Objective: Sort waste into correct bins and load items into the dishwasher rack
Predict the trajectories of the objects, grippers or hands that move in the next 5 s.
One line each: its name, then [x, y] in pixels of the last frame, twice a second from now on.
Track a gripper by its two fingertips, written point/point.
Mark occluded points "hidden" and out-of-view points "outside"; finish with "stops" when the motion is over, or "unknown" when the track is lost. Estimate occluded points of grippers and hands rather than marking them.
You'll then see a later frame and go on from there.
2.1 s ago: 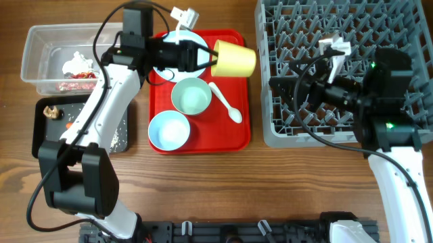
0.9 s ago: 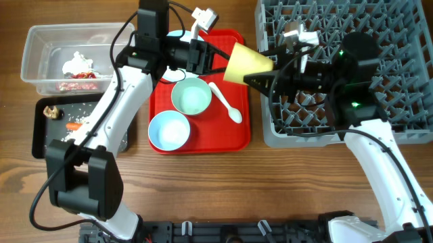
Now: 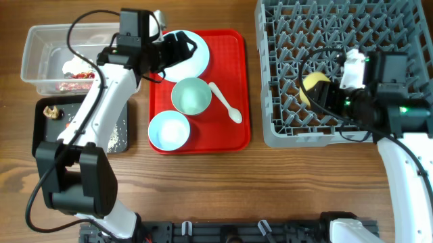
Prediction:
yellow cup: [315, 88] [314, 107] [313, 117] [312, 122] stops
green bowl: [191, 96] [191, 96] [191, 96] [191, 96] [191, 96] [191, 96] [196, 87] [217, 60] hidden hidden [310, 21]
robot's left gripper: [174, 55]/[195, 46] [149, 52]/[173, 40] [147, 50]/[173, 39] [69, 47]/[100, 26] [59, 92]/[83, 63] stops
robot's right gripper: [306, 99]/[328, 101] [303, 113]/[325, 117] [297, 102]/[331, 108] [245, 57]/[276, 55] [212, 84]/[228, 86] [204, 96]/[209, 96] [208, 98]/[208, 98] [282, 28]/[283, 28] outside [333, 4]/[334, 4] [315, 17]/[318, 16]

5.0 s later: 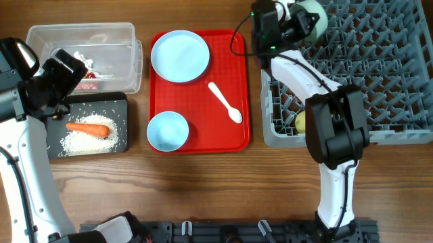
green bowl: [311, 20] [300, 38] [295, 38] stops
light blue bowl: [168, 131] [168, 131] [168, 131] [168, 131] [168, 131] [168, 128] [169, 122] [175, 113] [243, 62] [316, 34] [329, 58]
robot's right gripper: [317, 16]/[318, 16] [296, 19]/[316, 6] outside [225, 31]/[245, 17] [178, 70]/[207, 60] [182, 110]/[202, 111] [183, 124]/[190, 125] [191, 117]/[191, 117] [273, 47]/[273, 47] [348, 47]/[348, 47] [343, 59]/[343, 59]

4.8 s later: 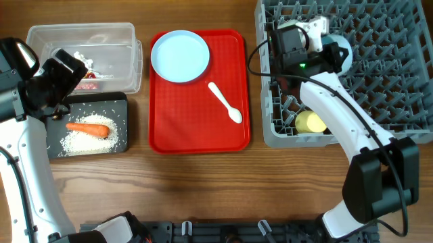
light blue bowl: [334, 55] [323, 63] [323, 63] [327, 66] [324, 69] [315, 75] [303, 87] [296, 93] stops
robot's right gripper: [345, 56]/[345, 56] [334, 61]/[335, 60] [335, 58]/[335, 58] [338, 60]/[339, 60] [331, 62]/[331, 61] [310, 68]/[319, 56] [281, 66]/[299, 47] [200, 94]/[222, 71] [176, 78]/[206, 67] [192, 22]/[225, 18] [187, 55]/[210, 60]

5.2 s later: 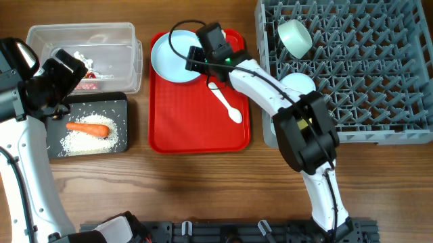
light blue plate: [180, 56] [177, 63] [187, 58] hidden hidden [362, 10] [356, 18] [349, 28] [343, 37] [341, 41] [341, 41]
robot's right gripper: [190, 59]/[207, 63] [205, 68]/[206, 69] [212, 65]/[213, 65] [255, 19]/[255, 19] [356, 7]/[357, 7] [389, 19]/[389, 19] [374, 18]/[374, 18] [374, 16]/[374, 16] [347, 31]/[382, 23] [298, 29]/[338, 19] [220, 86]/[246, 67]

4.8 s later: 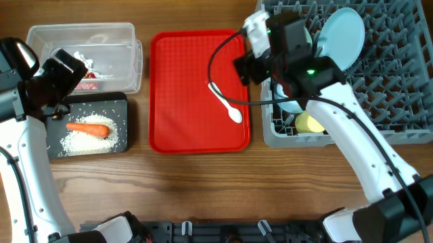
white plastic spoon: [226, 103] [226, 103] [226, 103] [226, 103] [227, 104] [221, 98] [219, 97] [219, 97] hidden hidden [200, 47]
robot's right gripper: [231, 69]/[262, 48] [226, 100]/[243, 91] [222, 115]/[238, 105] [224, 110]/[236, 101] [230, 107]/[231, 107] [233, 110]/[234, 110] [215, 96]/[230, 84] [195, 89]/[215, 89] [197, 102]/[214, 109] [197, 98]/[210, 105] [205, 102]/[205, 102]

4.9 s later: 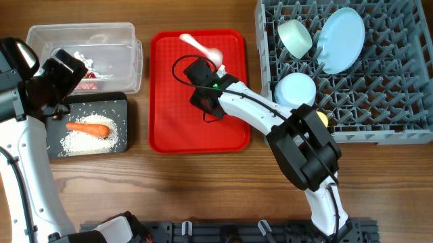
white plastic spoon: [202, 49] [191, 40] [191, 40] [191, 40] [191, 40] [191, 40] [191, 42] [189, 45] [187, 47] stops
robot's right gripper: [205, 103]/[206, 103] [188, 92]/[202, 92] [200, 41]/[228, 33] [188, 22]/[215, 12] [192, 32]/[213, 26] [193, 37]/[212, 32] [195, 42]/[213, 38] [195, 50]/[210, 48] [195, 63]/[210, 61] [194, 44]/[210, 32] [192, 53]/[204, 43]

